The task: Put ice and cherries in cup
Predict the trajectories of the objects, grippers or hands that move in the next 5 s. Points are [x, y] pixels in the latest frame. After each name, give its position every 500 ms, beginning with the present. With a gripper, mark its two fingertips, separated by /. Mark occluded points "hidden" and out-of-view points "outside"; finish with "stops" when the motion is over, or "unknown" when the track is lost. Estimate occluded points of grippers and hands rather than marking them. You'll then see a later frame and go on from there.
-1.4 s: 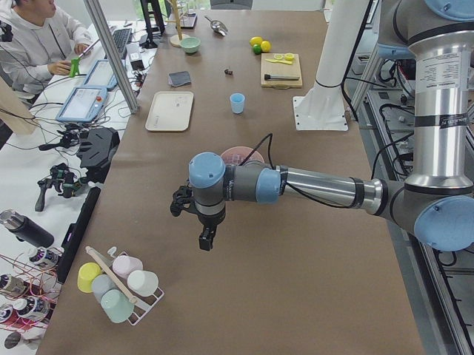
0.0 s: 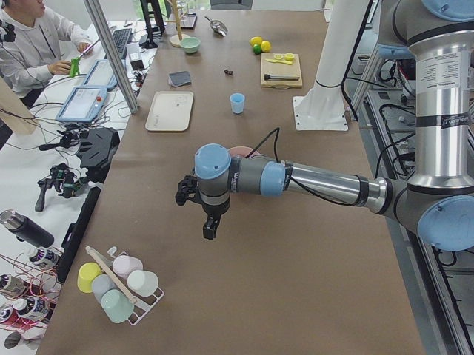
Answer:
robot's left gripper: [213, 235]/[222, 211] [216, 204]/[224, 182] [225, 184]/[234, 165] [228, 170]/[236, 154] [233, 167]/[241, 154] [239, 172]/[245, 161] [241, 176]/[247, 165] [241, 176]/[246, 167] [240, 177]/[246, 168] [242, 177]/[246, 169] [244, 174]/[246, 170]

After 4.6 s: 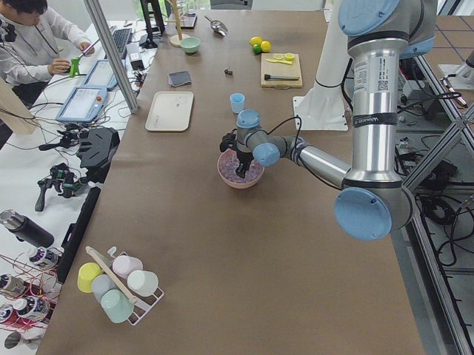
clear ice cube: [241, 176] [242, 168] [240, 150] [235, 117] [237, 105] [239, 95] hidden hidden hidden hidden hidden
robot's left gripper: [242, 177]/[247, 170] [244, 172]/[247, 168] [243, 154]/[245, 149] [237, 114]/[239, 109] [239, 95]/[239, 91] [239, 95]/[240, 91] [237, 97]/[239, 86] [231, 108]/[234, 95] [230, 134]/[237, 121] [234, 153]/[242, 142] [236, 157]/[246, 147]

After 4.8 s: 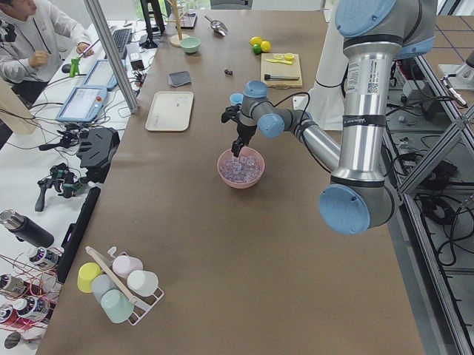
clear ice cube: [235, 158] [235, 158] [235, 158] [235, 158] [234, 159] [231, 161] [230, 152] [230, 138] [231, 124] hidden hidden
robot's left gripper: [236, 156]/[245, 146] [235, 157]/[246, 148] [231, 160]/[243, 152] [228, 162]/[240, 154] [227, 162]/[239, 155] [229, 163]/[238, 157] [232, 162]/[237, 159] [234, 157]/[239, 153] [233, 129]/[237, 125] [238, 104]/[240, 99] [236, 96]/[238, 92]

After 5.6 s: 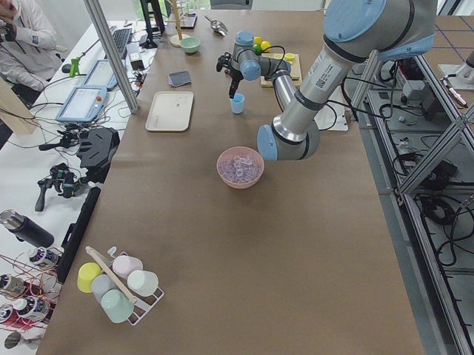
clear ice cube: [237, 166] [237, 166] [237, 166] [237, 166] [237, 166] [237, 166] [237, 165] [237, 155] [237, 146] [237, 131] [237, 113]
robot's left gripper: [232, 98]/[236, 89] [223, 115]/[231, 105] [224, 145]/[234, 136] [226, 161]/[237, 152] [228, 167]/[238, 159] [231, 168]/[240, 160] [233, 168]/[241, 161] [236, 169]/[240, 165] [237, 156]/[240, 152] [234, 121]/[237, 117] [238, 100]/[239, 96]
robot's right gripper: [248, 4]/outside [248, 7]/[243, 2] [248, 9]/[243, 4] [247, 9]/[242, 4] [247, 9]/[242, 4] [247, 9]/[242, 4] [247, 9]/[242, 4] [248, 9]/[243, 4] [248, 9]/[243, 5] [246, 12]/[241, 7] [241, 25]/[237, 19]

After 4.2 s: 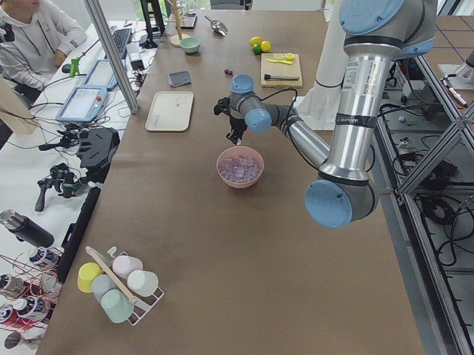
clear ice cube: [237, 142] [237, 124] [236, 105] [236, 95] hidden hidden hidden hidden hidden hidden hidden
robot's left gripper: [235, 143]/[239, 140] [237, 109]/[239, 105] [237, 97]/[238, 93] [235, 96]/[236, 92] [234, 98]/[237, 88] [234, 101]/[238, 89] stops
robot's right gripper: [247, 10]/[243, 5] [244, 16]/[240, 11] [239, 33]/[235, 27] [237, 47]/[233, 40] [234, 58]/[230, 51] [233, 63]/[231, 60] [232, 66]/[230, 63] stops

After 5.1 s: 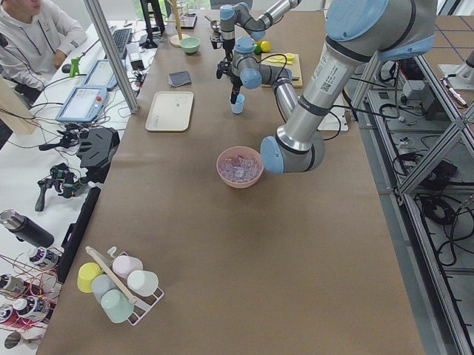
robot's left gripper: [233, 103]/[237, 92] [232, 103]/[236, 91] [227, 104]/[233, 93] [214, 129]/[223, 118] [208, 144]/[219, 133] [208, 148]/[219, 136] [209, 148]/[219, 136] [206, 148]/[216, 135] [196, 165]/[206, 149] [203, 205]/[214, 186] [210, 224]/[220, 202]
robot's right gripper: [231, 69]/[230, 66] [232, 68]/[232, 68] [228, 65]/[228, 65] [227, 72]/[227, 72] [234, 83]/[234, 83] [237, 88]/[237, 88] [234, 90]/[234, 89] [229, 79]/[229, 72] [224, 46]/[221, 39] [226, 23]/[222, 17] [229, 12]/[224, 6]

